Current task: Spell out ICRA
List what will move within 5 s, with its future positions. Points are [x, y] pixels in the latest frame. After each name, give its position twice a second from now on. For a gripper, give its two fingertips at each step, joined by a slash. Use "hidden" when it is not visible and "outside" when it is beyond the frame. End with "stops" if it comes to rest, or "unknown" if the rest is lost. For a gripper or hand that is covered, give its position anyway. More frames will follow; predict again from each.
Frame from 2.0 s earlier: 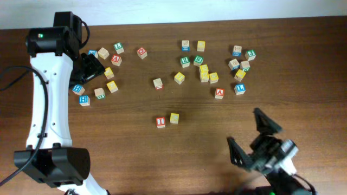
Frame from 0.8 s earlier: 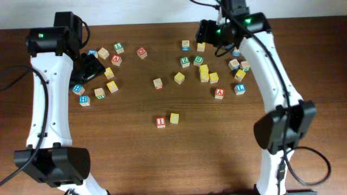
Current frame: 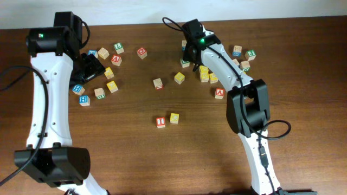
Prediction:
green R block: hidden hidden hidden hidden hidden hidden hidden hidden [200, 95] [188, 119] [188, 121]
robot's right gripper: [190, 55]/[206, 59] [191, 57]/[203, 60] [191, 58]/[203, 61] [193, 61]/[201, 62] [190, 57]/[205, 59] [191, 57]/[204, 59] [196, 62]/[201, 63] [198, 56]/[202, 57] [191, 105]/[196, 105] [183, 119]/[188, 119] [182, 121]/[192, 120]

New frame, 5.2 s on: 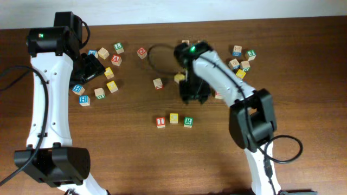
red A block: [220, 93] [220, 93] [220, 93] [220, 93] [219, 96] [217, 103] [202, 118] stops
robot's left gripper: [69, 94]/[96, 77] [69, 94]/[96, 77] [69, 94]/[96, 77] [69, 94]/[96, 77] [69, 94]/[96, 77] [69, 94]/[96, 77] [69, 94]/[96, 77] [69, 94]/[96, 77] [69, 94]/[96, 77] [69, 94]/[96, 77] [112, 102]/[134, 98]
robot's right gripper: [187, 105]/[197, 104] [206, 72]/[225, 74] [210, 91]/[226, 92] [213, 94]/[223, 95] [214, 95]/[219, 95] [216, 105]/[220, 106] [198, 120]/[202, 120] [196, 119]/[203, 119] [203, 88]/[212, 88] [280, 82]/[300, 88] [257, 86]/[284, 97]

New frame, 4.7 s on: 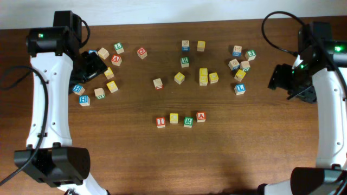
robot's left gripper: [74, 92]/[100, 75] [112, 119]/[137, 116] [137, 131]/[137, 131] [144, 129]/[144, 129] [151, 127]/[151, 127] [154, 125]/[154, 125] [157, 124]/[157, 124] [160, 137]/[160, 137] [165, 130]/[165, 130] [165, 133]/[165, 133] [190, 130]/[190, 130]
robot's right gripper: [272, 87]/[296, 96] [252, 92]/[274, 102] [239, 101]/[239, 101] [224, 110]/[224, 110] [214, 116]/[214, 116] [208, 116]/[208, 116] stops

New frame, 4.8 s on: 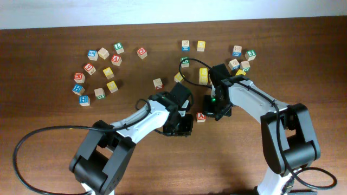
red A block: [201, 117] [201, 117] [201, 117] [198, 118] [194, 118] stops
robot's left gripper: [188, 134]/[188, 134] [190, 127]/[190, 127] [186, 118]/[186, 118] [143, 108]/[143, 108] [141, 109]/[141, 109] [157, 116]/[157, 116] [163, 121]/[163, 121] [157, 104]/[157, 104] [177, 104]/[177, 104] [178, 110]/[178, 110] [177, 112]/[177, 112]
robot's right gripper: [208, 115]/[208, 115] [208, 115]/[208, 115] [207, 115]/[207, 115] [201, 116]/[201, 116] [199, 116]/[199, 116] [199, 116]/[199, 116] [199, 117]/[199, 117] [199, 116]/[199, 116] [213, 111]/[214, 111] [217, 110]/[218, 110] [217, 110]/[218, 110]

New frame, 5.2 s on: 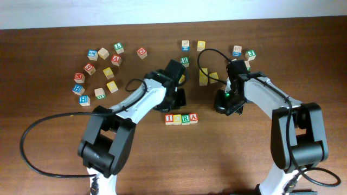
robot's left gripper: [177, 108]/[177, 108] [153, 115]/[153, 115] [164, 120]/[164, 120] [164, 120]/[164, 120] [154, 110]/[154, 110] [169, 110]/[169, 110] [170, 114]/[170, 114] [173, 110]/[173, 110] [177, 113]/[177, 113] stops
robot's right gripper: [217, 111]/[218, 111] [206, 114]/[207, 114] [201, 116]/[201, 116] [199, 118]/[199, 118] [204, 116]/[206, 116] [209, 114]/[212, 114] stops

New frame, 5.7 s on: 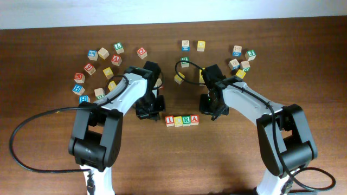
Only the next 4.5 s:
robot's left gripper: [158, 120]/[158, 120] [163, 122]/[163, 122] [164, 122]/[164, 122] [162, 121]/[162, 121] [155, 109]/[155, 109] [162, 108]/[162, 108] [167, 111]/[167, 111] [165, 115]/[165, 115] stops
robot's right gripper: [206, 112]/[209, 113] [202, 114]/[204, 115] [199, 118]/[199, 118] [199, 117]/[202, 118] [200, 119]/[202, 119] [209, 114]/[216, 116] stops

